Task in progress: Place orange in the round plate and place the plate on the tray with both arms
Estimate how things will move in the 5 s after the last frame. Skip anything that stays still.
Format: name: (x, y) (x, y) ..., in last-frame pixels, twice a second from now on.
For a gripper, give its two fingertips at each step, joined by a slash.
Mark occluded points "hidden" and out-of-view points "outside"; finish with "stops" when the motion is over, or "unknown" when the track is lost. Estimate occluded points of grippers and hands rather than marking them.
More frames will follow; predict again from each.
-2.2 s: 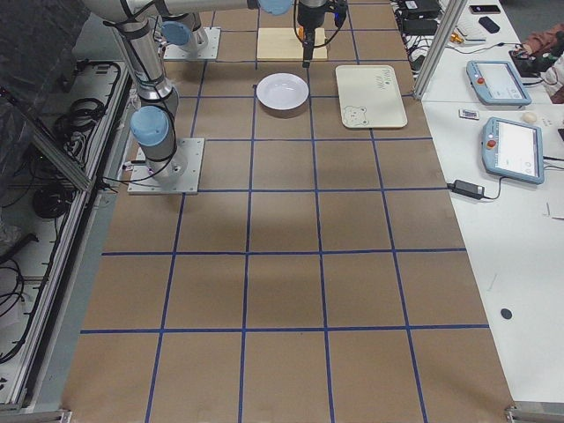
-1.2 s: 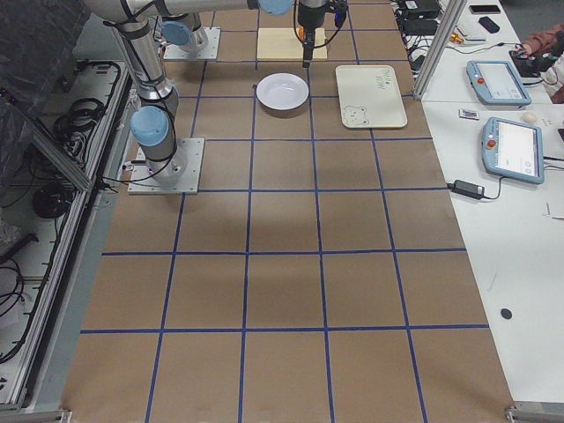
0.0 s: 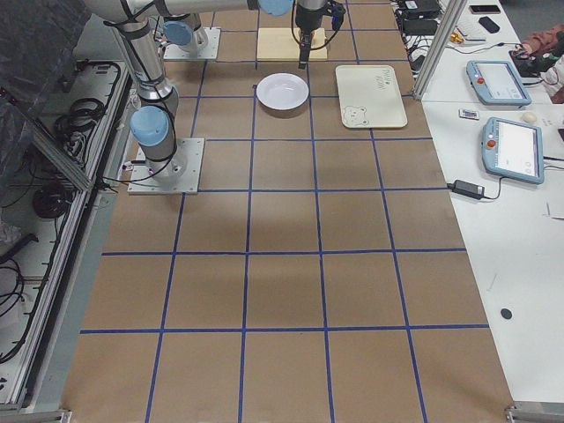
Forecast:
orange: (303, 34) hidden hidden hidden hidden hidden hidden hidden hidden (299, 48) (290, 65)
robot's left gripper: outside outside outside/(316, 9) (311, 13)/(317, 23) (304, 22)/(311, 32) (303, 27)/(311, 37) (305, 28)/(310, 37) (311, 21)/(315, 30) (312, 22)/(313, 31) (303, 41)/(301, 51) (292, 62)/(290, 72)
robot's right gripper: (303, 50)/(302, 68) (303, 50)/(302, 68) (302, 51)/(301, 69) (301, 54)/(300, 73) (300, 55)/(298, 74) (299, 56)/(298, 75) (299, 57)/(298, 75) (299, 57)/(297, 76) (300, 59)/(298, 78) (301, 60)/(299, 79) (303, 65)/(300, 84)

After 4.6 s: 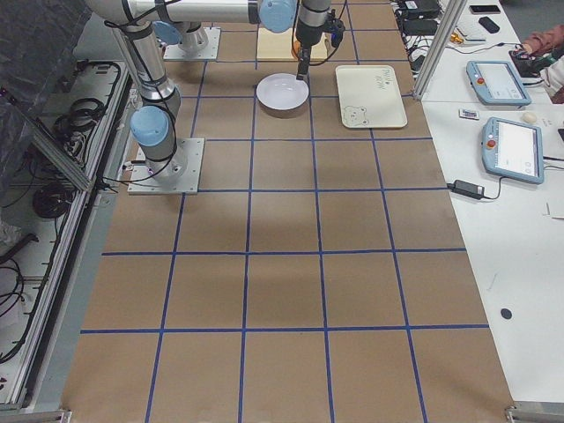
orange: (299, 48) (289, 67) (279, 85) (279, 89) (279, 89) (279, 89) (279, 89) hidden hidden (279, 89) (279, 89)
robot's left gripper: (302, 43)/(300, 54) (291, 64)/(289, 75) (281, 78)/(279, 88) (280, 83)/(278, 93) (283, 79)/(280, 91) (291, 50)/(290, 62) (298, 7)/(298, 18) outside outside stops
robot's right gripper: (301, 60)/(299, 79) (303, 66)/(300, 85) (303, 67)/(301, 87) (301, 68)/(299, 88) (300, 68)/(298, 88) (300, 74)/(299, 95) (300, 76)/(299, 101) (298, 86)/(298, 110) stops

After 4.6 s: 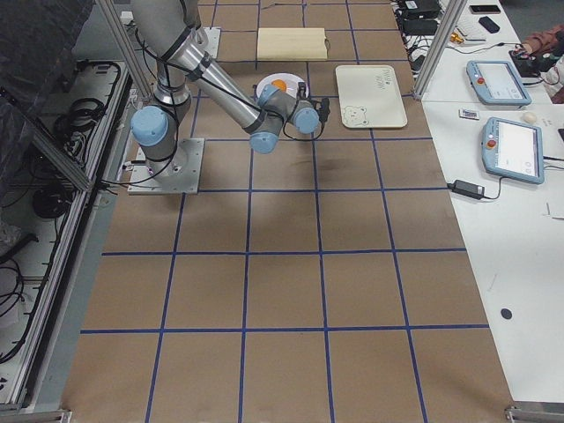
orange: (279, 89) (279, 89) (279, 89) (279, 89) (279, 87) (279, 85) (287, 80) (302, 72) (317, 63) (337, 67) (357, 75)
white round plate: (282, 92) (282, 92) (282, 92) (282, 92) (282, 91) (283, 90) (289, 85) (301, 76) (314, 67) (334, 69) (357, 76)
robot's right gripper: (300, 89)/(299, 111) (298, 89)/(297, 111) (295, 90)/(295, 112) (293, 92)/(294, 113) (291, 91)/(292, 110) (291, 96)/(291, 106) (292, 100)/(292, 103) (298, 96)/(298, 98) (315, 80)/(315, 82) (340, 79)/(340, 82) (364, 89)/(364, 91)

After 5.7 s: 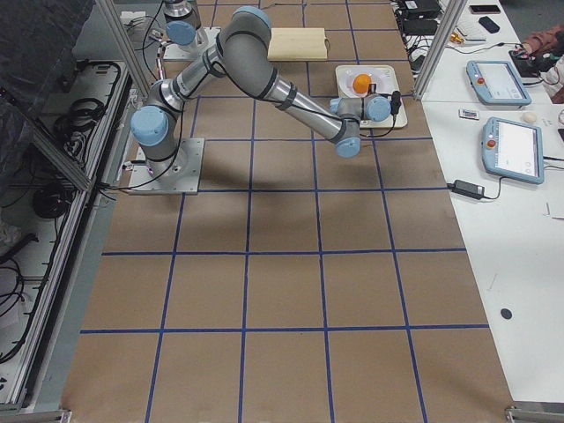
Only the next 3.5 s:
robot's right gripper: (370, 97)/(370, 99) (368, 101)/(368, 103) (370, 95)/(369, 107) (374, 89)/(372, 111) (362, 82)/(359, 105) (340, 72)/(336, 92) (318, 63)/(314, 82) (307, 51)/(304, 69)

